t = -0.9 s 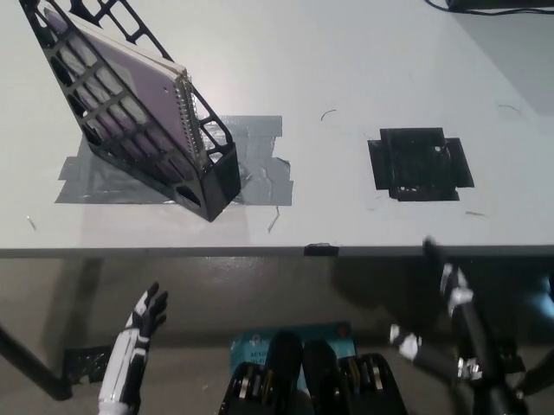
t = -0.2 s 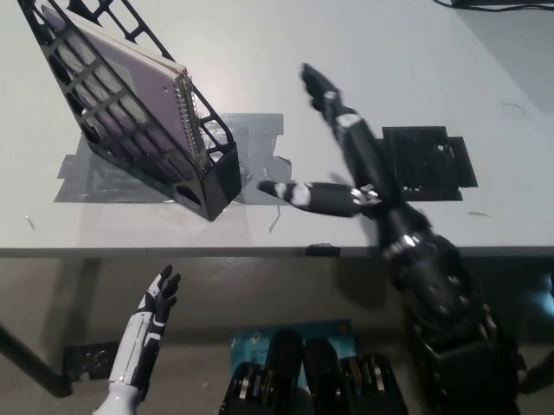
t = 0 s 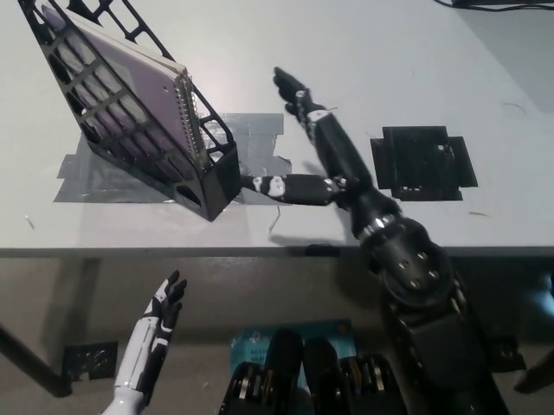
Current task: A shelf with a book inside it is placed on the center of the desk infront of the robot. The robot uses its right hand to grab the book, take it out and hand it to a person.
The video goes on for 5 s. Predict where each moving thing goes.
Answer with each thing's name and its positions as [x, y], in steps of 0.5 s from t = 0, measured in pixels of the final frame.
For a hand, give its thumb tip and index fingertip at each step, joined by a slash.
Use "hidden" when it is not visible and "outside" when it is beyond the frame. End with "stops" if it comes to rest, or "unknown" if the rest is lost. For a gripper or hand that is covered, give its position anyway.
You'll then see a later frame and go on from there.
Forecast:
purple spiral notebook: [132, 100] [132, 100] [132, 100] [132, 100] [132, 100] [132, 100] [132, 100] [132, 100] [126, 102] [135, 97] [144, 90]
left robot hand: [179, 304]/[177, 271] [185, 312]/[184, 280] [190, 316]/[189, 280] [200, 316]/[197, 280] [210, 316]/[201, 279] [219, 316]/[204, 278] [224, 316]/[207, 278] [227, 315]/[210, 276] [228, 315]/[210, 275] stops
right robot hand: [237, 181]/[275, 68] [190, 169]/[223, 69] [164, 136]/[204, 29] [151, 133]/[192, 30] [142, 140]/[182, 43] [140, 153]/[180, 64] [138, 158]/[180, 74] [131, 156]/[174, 76] [139, 139]/[170, 81] [149, 125]/[174, 77] [164, 115]/[185, 74]

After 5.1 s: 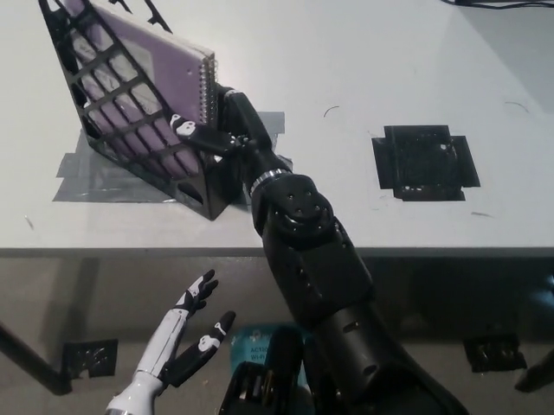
purple spiral notebook: [145, 88] [158, 76] [164, 55] [195, 24] [269, 7] [341, 73] [337, 137] [336, 139] hidden hidden hidden
left robot hand: [232, 312]/[213, 271] [235, 318]/[216, 275] [241, 316]/[222, 271] [241, 316]/[223, 271] [243, 318]/[224, 272] [236, 332]/[217, 286] [232, 335]/[214, 289] [231, 331]/[212, 286] [231, 328]/[212, 281] [230, 326]/[211, 279] [225, 326]/[207, 283]
right robot hand: [167, 113]/[188, 73] [180, 102]/[206, 67] [187, 68]/[216, 41] [215, 0]/[239, 0] outside [454, 38]/[430, 26] [425, 107]/[412, 74] [418, 109]/[406, 84] [425, 77]/[417, 74] [472, 123]/[472, 81] [445, 326]/[462, 241]
human hand: outside outside outside outside outside [284, 10]/[268, 13] [301, 66]/[302, 92] [318, 62]/[327, 95] outside outside outside

